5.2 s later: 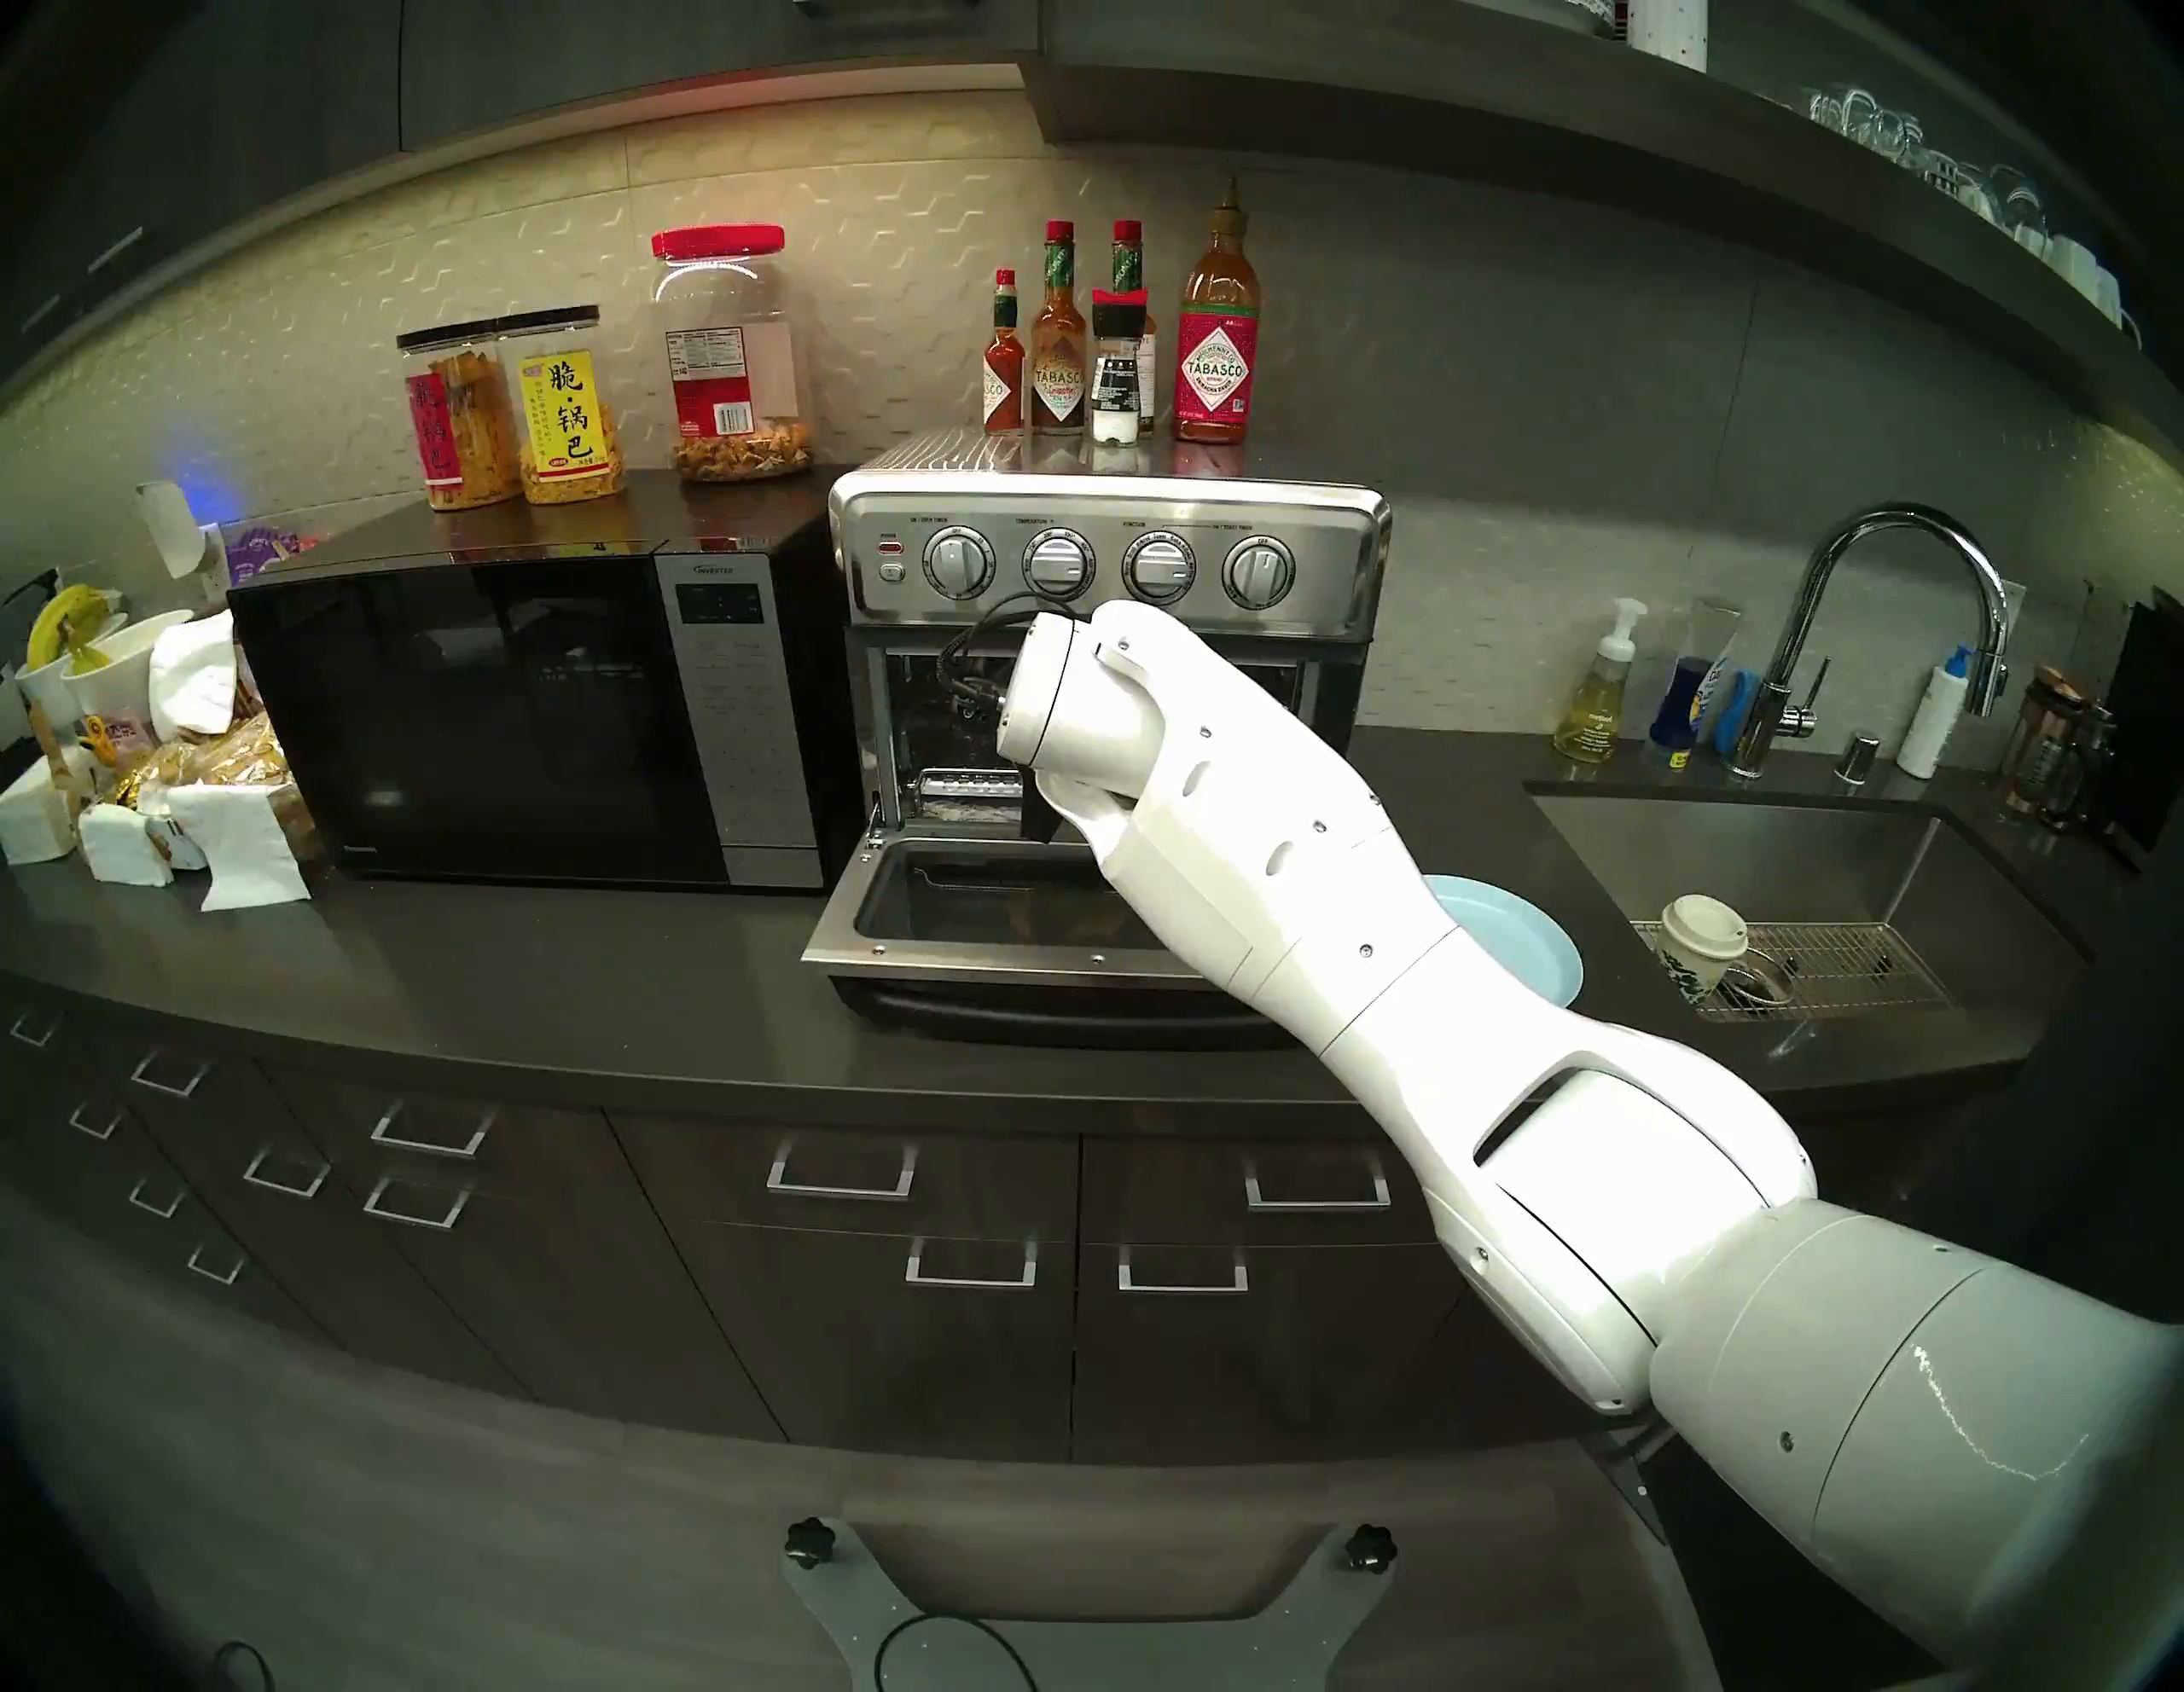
robot's right gripper: (1050, 742)/(1048, 747) (1053, 738)/(1052, 743) (1058, 724)/(1050, 746) (1061, 699)/(1037, 766) (1068, 692)/(1039, 781) (1087, 703)/(1056, 792) (1095, 712)/(1066, 803) (1103, 769)/(1102, 772) (1105, 778)/(1104, 782) (1094, 783)/(1093, 787) (1083, 745)/(1082, 749)

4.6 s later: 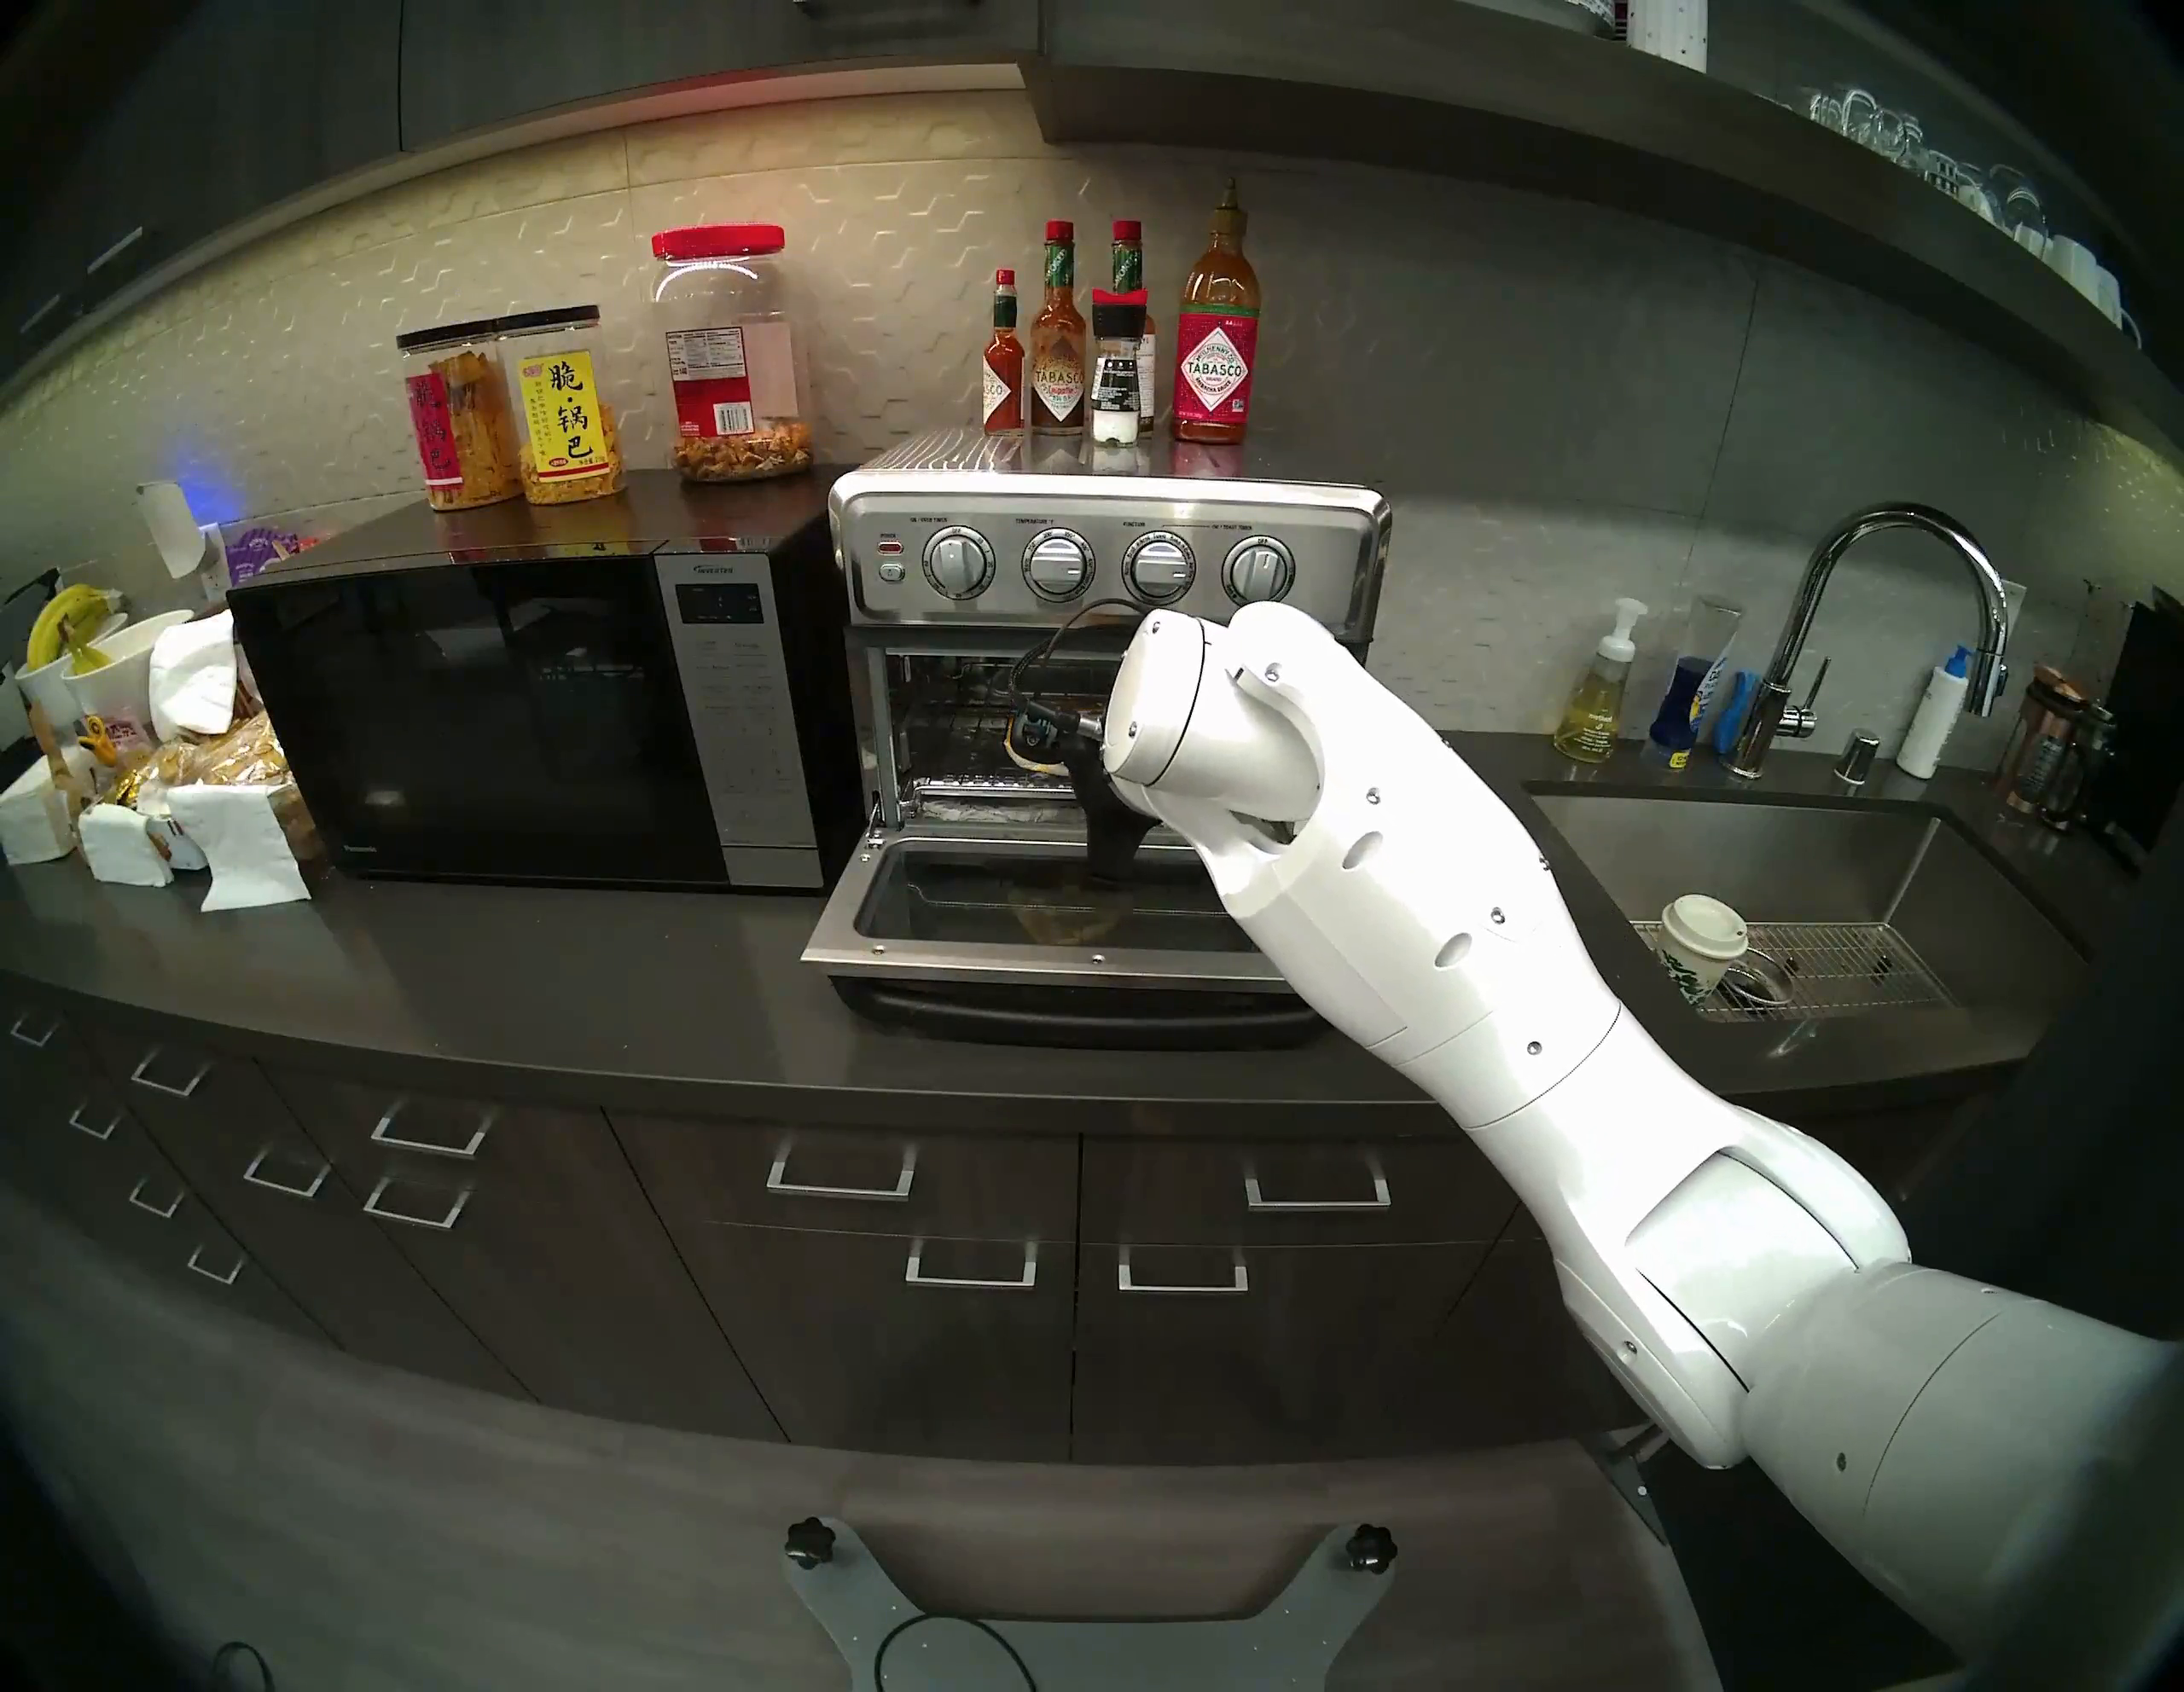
robot's right gripper: (1094, 777)/(1093, 781) (1080, 747)/(1079, 751) (1113, 819)/(1112, 822) (1130, 826)/(1129, 830) (1110, 839)/(1109, 842) (1098, 833)/(1097, 836) (1094, 818)/(1093, 821) (1081, 805)/(1080, 808) (1072, 823)/(1071, 826) (1107, 853)/(1106, 857) (1126, 883)/(1126, 886)

